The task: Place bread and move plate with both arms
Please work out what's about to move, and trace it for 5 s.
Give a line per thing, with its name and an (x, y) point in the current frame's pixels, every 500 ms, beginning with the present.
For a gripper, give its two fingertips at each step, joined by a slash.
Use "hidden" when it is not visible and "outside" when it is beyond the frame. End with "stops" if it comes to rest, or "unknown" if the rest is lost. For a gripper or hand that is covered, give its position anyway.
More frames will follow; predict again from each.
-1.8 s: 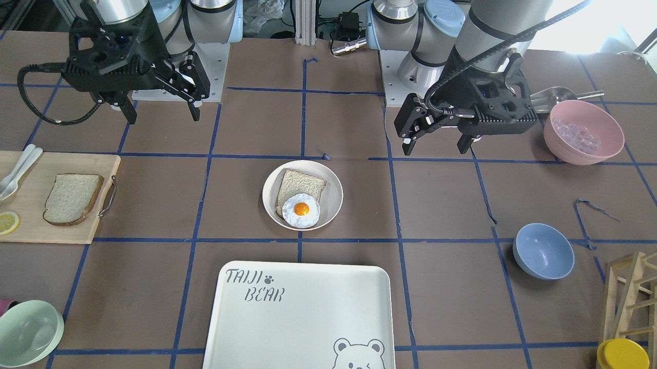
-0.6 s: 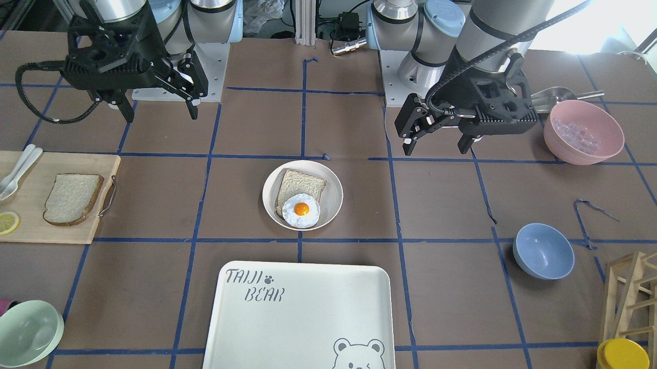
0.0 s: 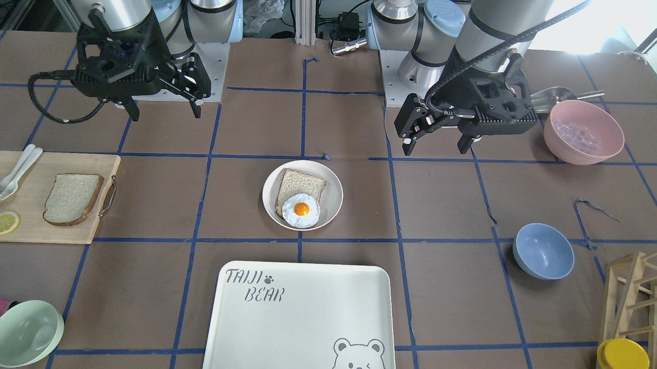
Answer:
bread slice with brown crust: (73, 199) (73, 199) (73, 199) (73, 199) (73, 199) (73, 199) (73, 199) (63, 200) (53, 202) stops
robot's right gripper: (197, 115)/(141, 117) (193, 116)/(137, 118) (166, 124)/(111, 122) (104, 159)/(56, 151) (94, 194)/(55, 189) (99, 202)/(61, 200) (96, 202)/(64, 201) (89, 202)/(73, 202) (77, 199)/(75, 199) (75, 200)/(73, 200) (83, 201)/(63, 200)

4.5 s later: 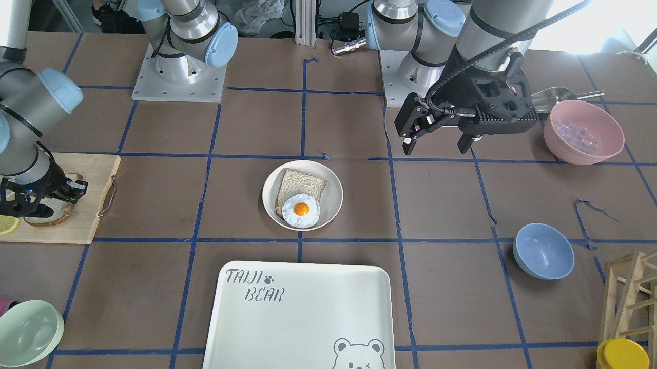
bread slice with brown crust: (51, 202) (50, 202) (49, 202) (48, 202) (43, 202) (37, 202) (33, 203) (30, 205) (96, 204) (190, 202) (247, 200)
robot's right gripper: (75, 200)/(73, 200) (83, 201)/(64, 200) (79, 200)/(63, 199) (74, 198)/(60, 197) (67, 195)/(56, 194) (62, 197)/(58, 196) (56, 195)/(55, 195) (55, 193)/(53, 193) (82, 193)/(81, 193) (210, 191)/(208, 190) (287, 183)/(286, 182)

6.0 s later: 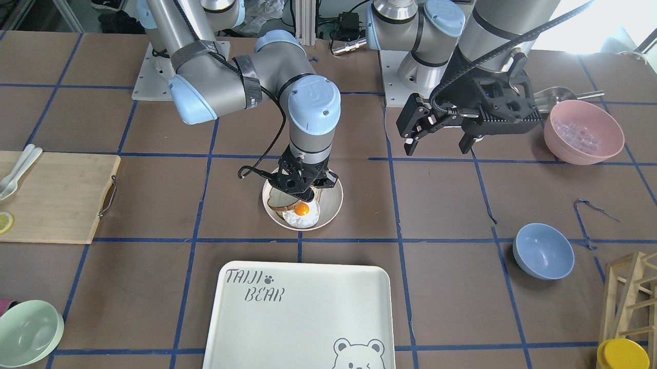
bread slice with brown crust: (286, 196) (288, 195) (289, 195) (293, 195) (298, 193) (300, 191) (300, 191) (300, 191) (303, 198) (306, 205) (308, 217)
white plate with toast and fried egg: (302, 195) (302, 195) (302, 195) (302, 195) (302, 195) (302, 195) (302, 195) (302, 195) (305, 201) (309, 206) (312, 219)
robot's left gripper: (459, 149)/(409, 151) (460, 149)/(409, 150) (460, 148)/(410, 150) (460, 148)/(410, 150) (460, 148)/(410, 150) (434, 164)/(390, 168) (390, 186)/(354, 190) (365, 191)/(334, 195) (354, 194)/(335, 195) (347, 196)/(344, 196) (351, 204)/(350, 204)
robot's right gripper: (307, 185)/(305, 184) (307, 185)/(306, 184) (310, 184)/(309, 183) (316, 187)/(305, 182) (312, 197)/(275, 188) (250, 181)/(201, 183) (211, 143)/(155, 155) (196, 140)/(138, 145) (189, 137)/(130, 142) (187, 139)/(128, 143) (186, 142)/(126, 146)

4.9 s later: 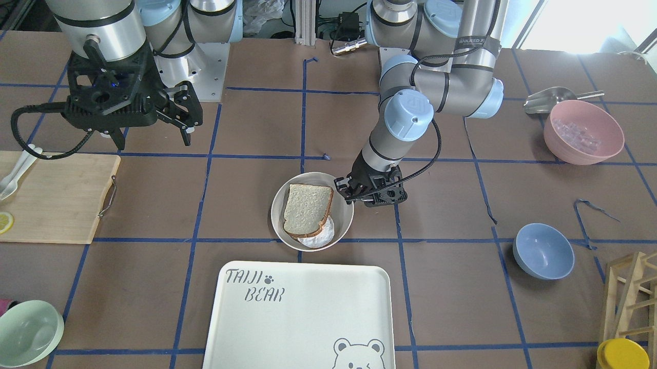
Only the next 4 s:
bread slice with brown crust: (308, 210) (309, 247) (309, 283) (306, 313) stops
white plate with toast and fried egg: (312, 211) (313, 248) (313, 285) (310, 313) stops
robot's left gripper: (350, 200)/(348, 201) (357, 228)/(356, 228) (357, 277)/(355, 278) (353, 300)/(352, 300) (364, 292)/(347, 295) (394, 223)/(353, 228) (437, 130)/(391, 134) (457, 124)/(409, 126) (454, 130)/(406, 130)

